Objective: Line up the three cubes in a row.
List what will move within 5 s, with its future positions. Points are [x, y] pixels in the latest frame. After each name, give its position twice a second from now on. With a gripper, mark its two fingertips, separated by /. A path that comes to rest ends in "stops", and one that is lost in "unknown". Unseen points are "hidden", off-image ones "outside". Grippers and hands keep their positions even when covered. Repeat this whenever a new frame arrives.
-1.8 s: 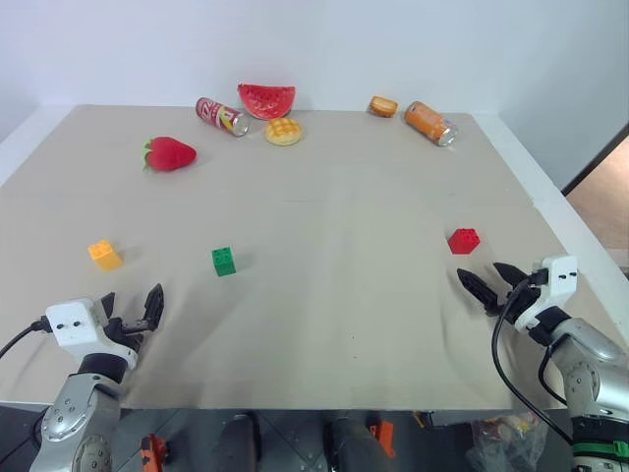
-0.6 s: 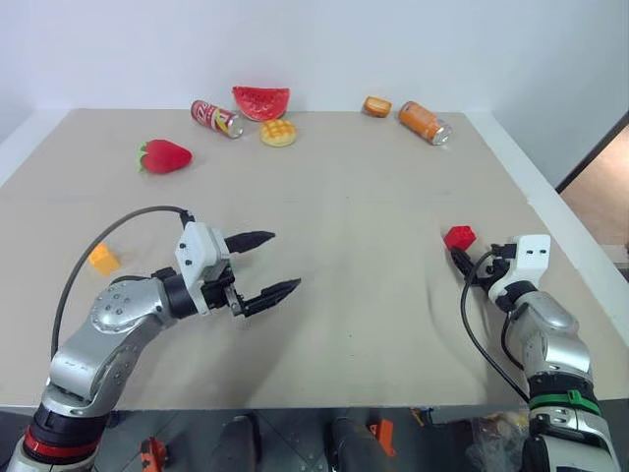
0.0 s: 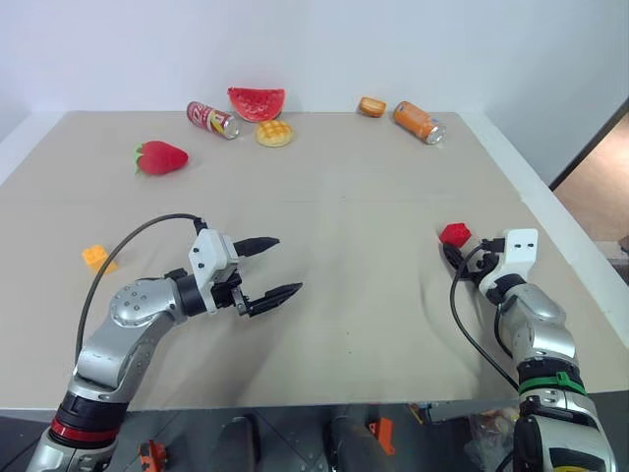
red cube: [455, 235] [451, 234] [419, 244] [364, 281] [353, 294] [352, 300] [352, 305] stops
left gripper: [280, 240]/[303, 283] [280, 239]/[305, 280] [271, 245]/[293, 286] [258, 237]/[274, 281] [244, 235]/[262, 278] [231, 236]/[252, 277] [215, 247]/[237, 285] [183, 274]/[208, 305] [177, 261]/[205, 284] [194, 242]/[221, 262] [204, 246]/[227, 262]
right gripper: [443, 243]/[483, 239] [434, 234]/[464, 231] [403, 244]/[427, 238] [353, 288]/[367, 268] [340, 304]/[349, 276] [338, 310]/[344, 276] [347, 318]/[348, 278] [369, 305]/[369, 261] [349, 276]/[357, 232] [344, 285]/[352, 240] [346, 285]/[355, 240]

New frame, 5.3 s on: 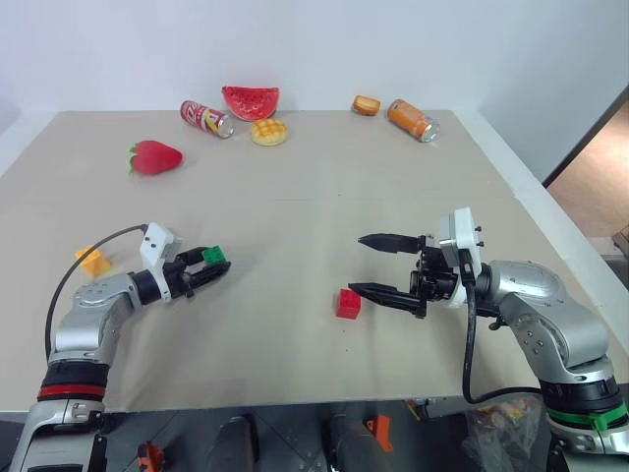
green cube: [214, 260] [223, 265] [269, 292] [281, 292] [290, 294] [300, 296] [302, 296] [301, 296] [298, 296] stops
left gripper: [210, 249]/[231, 263] [222, 256]/[235, 269] [274, 278]/[278, 301] [285, 279]/[289, 302] [295, 280]/[298, 303] [304, 282]/[308, 305] [271, 276]/[273, 309] [223, 266]/[233, 299] [147, 255]/[186, 263] [87, 259]/[137, 259] [87, 250]/[123, 249]
right gripper: [348, 285]/[358, 240] [347, 281]/[357, 236] [376, 310]/[379, 262] [389, 319]/[393, 273] [389, 317]/[394, 272] [388, 316]/[395, 270] [385, 311]/[393, 265] [371, 298]/[381, 254] [332, 274]/[349, 233] [323, 277]/[338, 236] [324, 277]/[339, 236]

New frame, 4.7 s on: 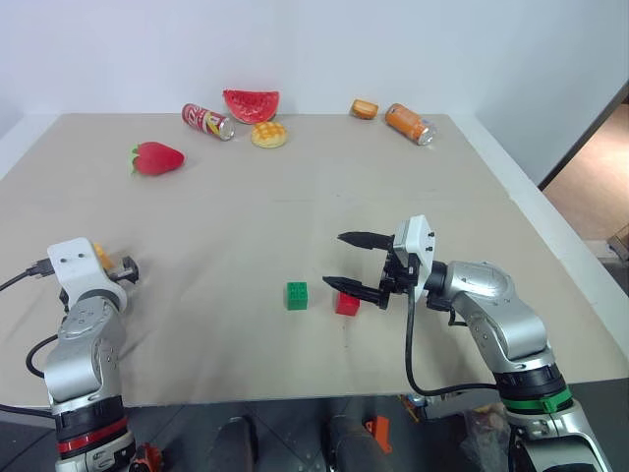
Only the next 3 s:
yellow cube: [96, 257] hidden [125, 237] [199, 263] [261, 293] [254, 294] [246, 295]
left gripper: [77, 258]/[128, 257] [93, 245]/[120, 244] [115, 238]/[138, 233] [194, 256]/[208, 266] [261, 279]/[268, 302] [254, 281]/[259, 303] [246, 282]/[251, 305]
right gripper: [322, 277]/[337, 237] [324, 276]/[340, 236] [330, 281]/[345, 241] [349, 289]/[359, 247] [364, 295]/[371, 252] stops

